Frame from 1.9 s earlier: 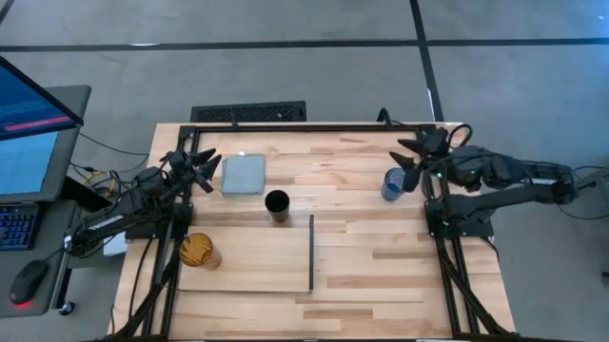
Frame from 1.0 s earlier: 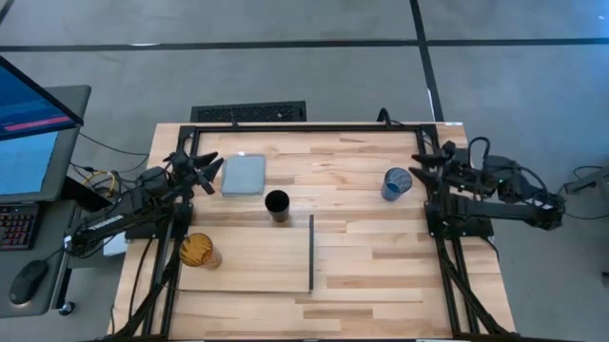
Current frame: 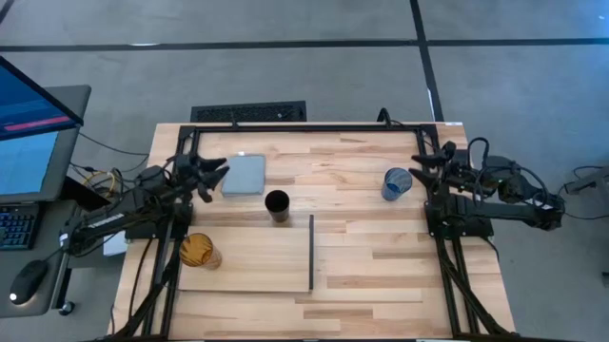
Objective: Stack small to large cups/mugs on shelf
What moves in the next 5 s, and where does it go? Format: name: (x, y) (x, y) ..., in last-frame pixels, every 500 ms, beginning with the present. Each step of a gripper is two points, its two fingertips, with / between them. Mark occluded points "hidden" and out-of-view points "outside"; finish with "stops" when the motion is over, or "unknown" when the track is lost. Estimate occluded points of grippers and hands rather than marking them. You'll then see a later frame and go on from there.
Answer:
small black cup: (278, 205) (278, 205) (278, 205) (278, 205) (277, 205) (277, 205) (273, 205) (265, 215) (255, 227) (251, 235) (248, 242)
robot's left gripper: (227, 159)/(229, 166) (238, 162)/(240, 172) (262, 176)/(263, 185) (270, 184)/(272, 194) (271, 190)/(273, 199) (271, 193)/(273, 200) (271, 196)/(271, 196) (257, 185)/(257, 185) (251, 213)/(251, 213) (248, 221)/(248, 221) (245, 227)/(245, 227)

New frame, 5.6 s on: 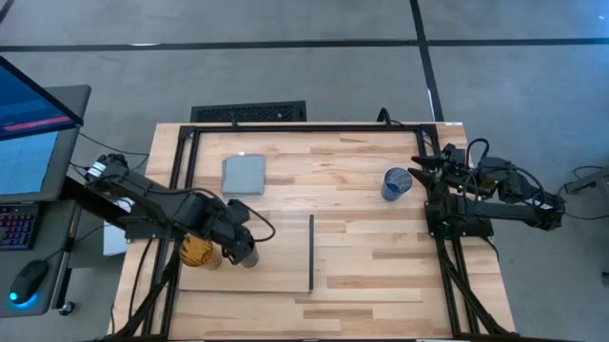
robot's left gripper: (238, 236)/(238, 236) (237, 237)/(237, 237) (238, 240)/(238, 240) (236, 238)/(238, 239) (238, 238)/(239, 240) (236, 235)/(242, 243) (231, 224)/(238, 234) (226, 177)/(233, 189) (213, 164)/(219, 176) (213, 173)/(213, 186) (223, 177)/(224, 191)

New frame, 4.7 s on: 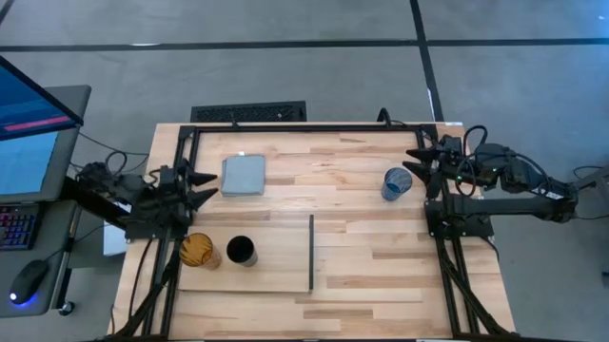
robot's left gripper: (218, 177)/(219, 189) (224, 172)/(226, 184) (206, 147)/(217, 155) (243, 169)/(245, 181) (228, 141)/(232, 152) (214, 151)/(218, 160) stops
robot's right gripper: (403, 163)/(406, 152) (404, 156)/(409, 144) (405, 151)/(410, 140) (405, 151)/(410, 140) (404, 151)/(409, 141) (402, 162)/(409, 154) (403, 166)/(412, 163) (403, 169)/(413, 167) (402, 180)/(415, 180) stops

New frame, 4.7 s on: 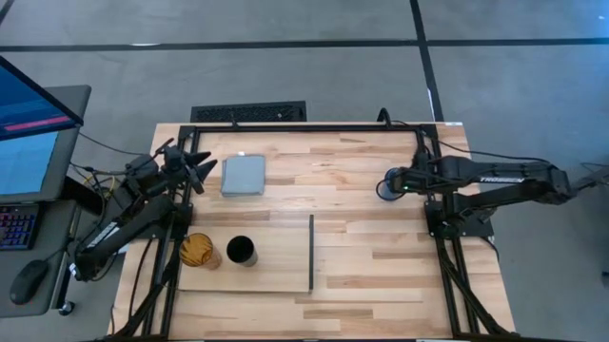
blue translucent cup: (395, 184) (396, 184) (391, 183) (371, 173) (337, 164) (302, 189) (290, 223) (282, 245) (288, 250) stops
robot's right gripper: (405, 184)/(414, 184) (402, 181)/(410, 181) (401, 181)/(402, 181) (383, 168)/(383, 168) (351, 154)/(351, 154) (315, 175)/(315, 175) (303, 217)/(304, 216) (295, 234)/(295, 234) (297, 240)/(297, 240) (295, 241)/(295, 241) (292, 238)/(292, 238)

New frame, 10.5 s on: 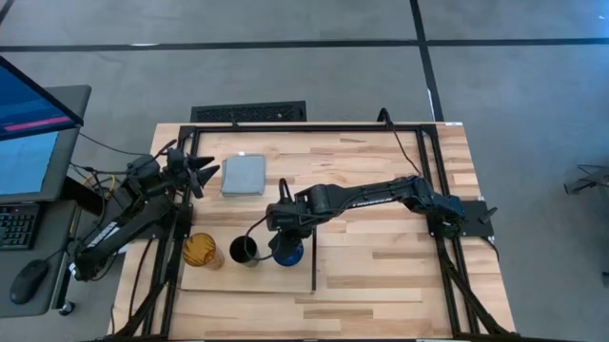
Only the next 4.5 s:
robot's right gripper: (288, 241)/(293, 236) (289, 241)/(294, 235) (290, 236)/(294, 231) (296, 203)/(300, 197) (323, 140)/(329, 134) (299, 207)/(302, 200) (293, 225)/(296, 219) (294, 229)/(297, 222) stops

